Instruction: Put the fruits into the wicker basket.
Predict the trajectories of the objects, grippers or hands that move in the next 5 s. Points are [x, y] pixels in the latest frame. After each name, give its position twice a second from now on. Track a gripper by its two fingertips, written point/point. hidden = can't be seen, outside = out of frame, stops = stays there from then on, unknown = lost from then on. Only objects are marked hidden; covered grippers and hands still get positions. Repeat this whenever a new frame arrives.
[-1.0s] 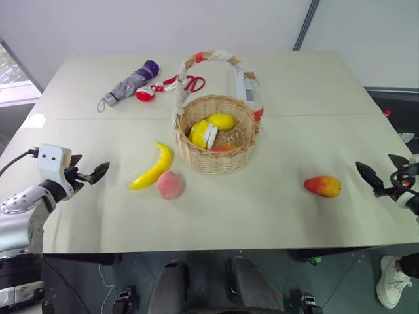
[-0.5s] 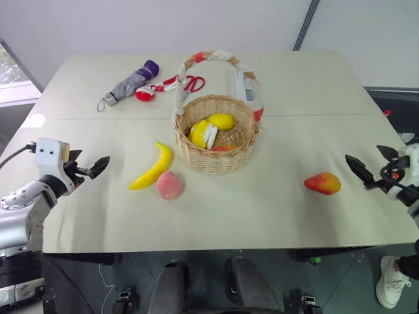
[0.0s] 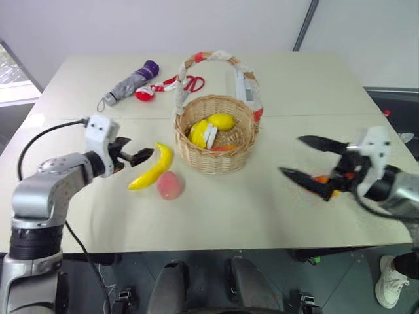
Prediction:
yellow banana: [156, 170] [156, 170] [161, 163] [181, 149] [200, 135] [217, 132] [218, 133] [219, 133] stops
pink peach: [170, 186] [170, 188] [171, 189] [171, 189] [171, 189] [171, 189] [172, 189] [173, 187] [196, 161] [219, 134] [227, 124]
red-yellow mango: [323, 185] hidden hidden hidden hidden hidden hidden hidden hidden [323, 185] [316, 179]
yellow and white toy: [203, 135] [203, 135] [204, 134] [206, 131] [207, 128] stops
left gripper: [131, 139]/[154, 150] [148, 152]/[167, 163] [163, 149]/[178, 160] [183, 130]/[199, 146] [204, 110]/[221, 131] [195, 114]/[209, 135] [179, 151]/[189, 171] [167, 179]/[174, 198] [188, 162]/[196, 186] [208, 146]/[217, 175] [213, 138]/[223, 169]
right gripper: [297, 138]/[278, 168] [248, 147]/[234, 182] [228, 143]/[213, 181] [228, 137]/[212, 173] [229, 131]/[212, 166] [228, 134]/[211, 169] [222, 148]/[209, 185] [218, 160]/[208, 197] [264, 162]/[252, 195] [309, 164]/[295, 193] [319, 163]/[306, 186]

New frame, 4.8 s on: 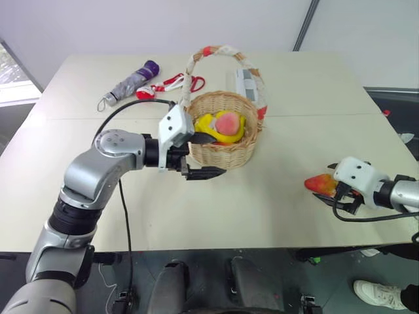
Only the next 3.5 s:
yellow banana: [223, 134] [220, 135] [222, 135] [225, 135] [224, 134] [226, 131] [354, 105] [363, 133]
pink peach: [228, 124] [225, 124] [227, 124] [231, 124] [230, 123] [231, 121] [367, 93] [375, 128]
red-yellow mango: [323, 185] [305, 170] [275, 155] [242, 140] [225, 133] [225, 130] [336, 91] [357, 130]
wicker basket: [223, 118] [219, 118] [221, 118] [225, 119] [223, 118] [225, 116] [357, 85] [359, 118]
yellow lemon: [228, 119] [225, 119] [227, 118] [230, 118] [228, 118] [228, 117] [360, 92] [369, 121]
yellow and white toy: [208, 126] [204, 126] [206, 126] [209, 126] [207, 126] [208, 123] [338, 87] [344, 115]
left gripper: [217, 140]/[227, 171] [207, 136]/[219, 166] [193, 131]/[208, 158] [179, 125]/[196, 148] [180, 124]/[198, 146] [190, 128]/[208, 149] [201, 126]/[218, 148] [193, 121]/[211, 140]
right gripper: [327, 166]/[313, 193] [307, 157]/[294, 176] [283, 131]/[267, 155] [258, 101]/[237, 134] [254, 95]/[235, 117] [268, 103]/[258, 106] [399, 90]/[388, 97] [401, 102]/[392, 100]

